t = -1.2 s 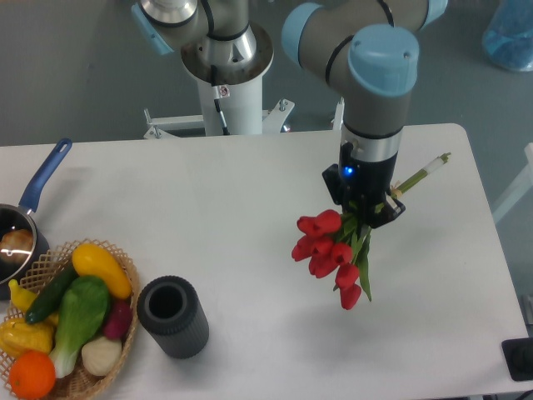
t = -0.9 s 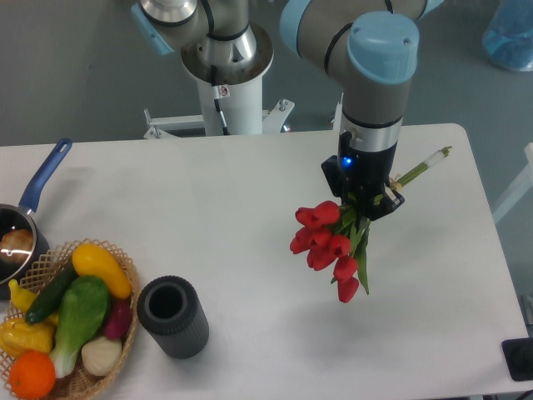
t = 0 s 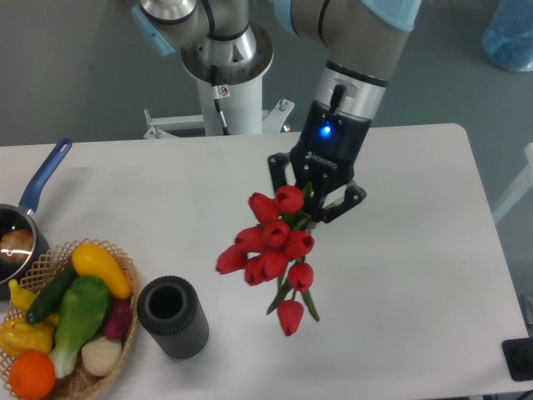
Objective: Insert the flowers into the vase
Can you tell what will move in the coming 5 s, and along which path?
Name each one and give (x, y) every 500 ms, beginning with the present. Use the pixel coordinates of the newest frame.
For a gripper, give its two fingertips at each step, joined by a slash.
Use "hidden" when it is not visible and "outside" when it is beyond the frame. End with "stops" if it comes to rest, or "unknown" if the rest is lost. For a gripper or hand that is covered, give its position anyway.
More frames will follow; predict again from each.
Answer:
red tulip bouquet: (279, 248) (196, 252) (133, 260) (114, 277) (109, 296) (102, 296) (102, 307) (92, 315) (85, 312) (92, 310) (108, 314)
dark gray cylindrical vase: (173, 317) (173, 317) (173, 317) (173, 317) (173, 317) (173, 317) (173, 317) (181, 318) (189, 318) stops
gripper: (290, 236)/(290, 236) (212, 242)/(212, 242) (145, 248)/(145, 248) (138, 271)/(136, 269) (134, 290)/(132, 288) (124, 290)/(122, 286) (121, 302)/(119, 299) (118, 313)/(116, 309) (108, 308)/(106, 304) (107, 302)/(104, 299) (132, 310)/(129, 306)

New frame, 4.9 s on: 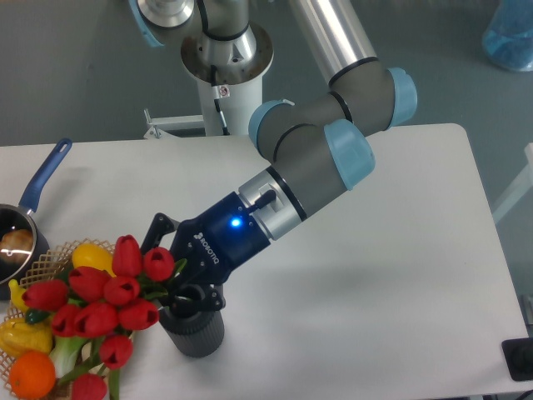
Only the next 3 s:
red tulip bouquet: (107, 314) (122, 312) (138, 310) (155, 308) (173, 301) (185, 298) (185, 298)
gripper: (127, 309)/(124, 306) (148, 304)/(145, 299) (155, 307)/(151, 301) (170, 310)/(165, 301) (201, 318)/(171, 276) (239, 301)/(201, 257) (298, 274)/(253, 244)

